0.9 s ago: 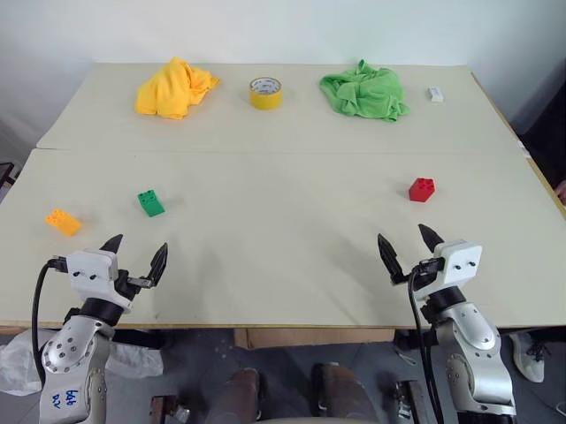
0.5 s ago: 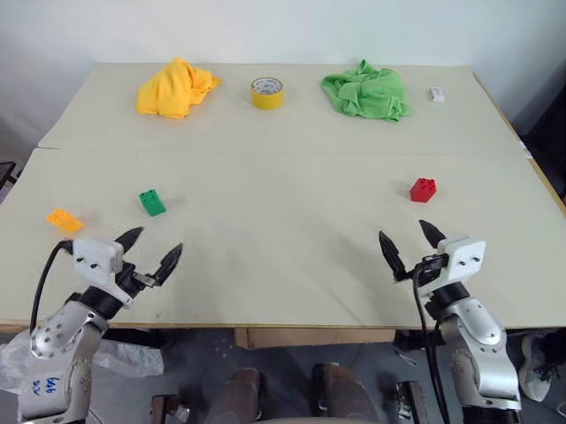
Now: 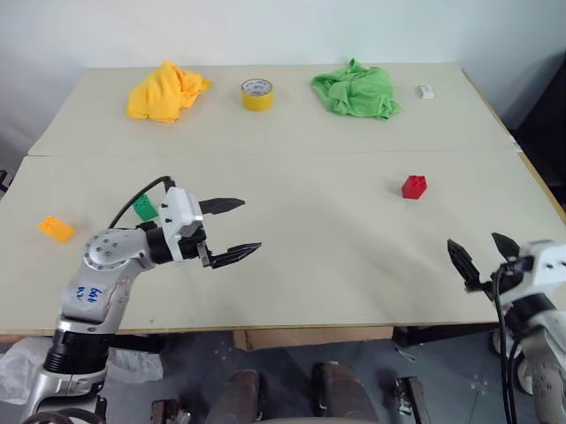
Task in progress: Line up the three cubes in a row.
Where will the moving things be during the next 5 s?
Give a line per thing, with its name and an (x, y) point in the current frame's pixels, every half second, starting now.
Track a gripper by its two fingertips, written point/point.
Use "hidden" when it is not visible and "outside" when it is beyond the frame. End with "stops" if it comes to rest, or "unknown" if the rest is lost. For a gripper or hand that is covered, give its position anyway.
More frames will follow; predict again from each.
red toy cube: (414, 186) (421, 189) (415, 187) (360, 204) (326, 224) (329, 226) (332, 229) stops
green toy cube: (145, 208) (150, 205) (148, 206) (145, 207) (145, 207) (147, 207) (149, 206) (150, 205) (151, 203) (164, 184) (253, 221)
left gripper: (245, 202)/(262, 244) (264, 208)/(280, 249) (263, 210)/(279, 250) (256, 214)/(271, 256) (221, 230)/(241, 264) (144, 257)/(179, 273) (68, 284)/(117, 283) (93, 246)/(137, 244) (127, 201)/(164, 200) (152, 179)/(175, 182) (256, 211)/(258, 228)
right gripper: (448, 239)/(493, 233) (411, 173)/(453, 170) (406, 186)/(431, 179) (356, 211)/(367, 196) (320, 233)/(326, 210) (312, 239)/(318, 206) (304, 246)/(310, 202) (307, 246)/(315, 202) (310, 256)/(317, 213) (322, 253)/(332, 210) (363, 249)/(379, 211)

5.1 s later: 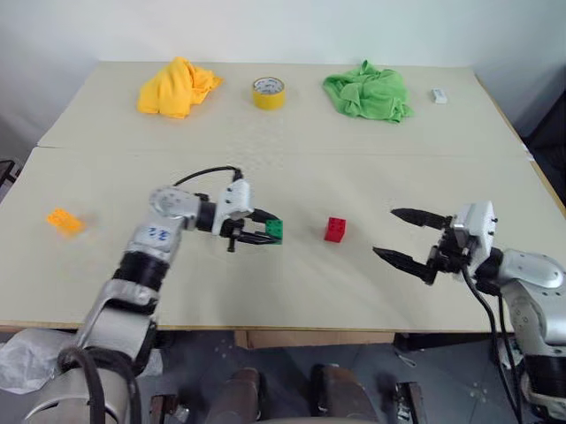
orange toy cube: (65, 221) (70, 218) (63, 222) (59, 225) (65, 221) (60, 223) (65, 223) (127, 213) (194, 212) (226, 224) (228, 224)
left gripper: (280, 221)/(279, 240) (287, 216)/(287, 234) (268, 188)/(272, 219) (135, 233)/(159, 254) (1, 288)/(46, 286) (13, 219)/(55, 219) (59, 215)/(94, 220) (125, 206)/(146, 219) (194, 204)/(203, 223) (227, 215)/(230, 238) (227, 211)/(227, 245)
right gripper: (372, 248)/(390, 211) (377, 272)/(395, 234) (358, 265)/(374, 225) (322, 264)/(331, 219) (294, 269)/(297, 218) (298, 266)/(303, 216) (303, 261)/(310, 211) (315, 262)/(323, 213) (333, 267)/(342, 220) (337, 267)/(350, 222) (338, 267)/(352, 221)

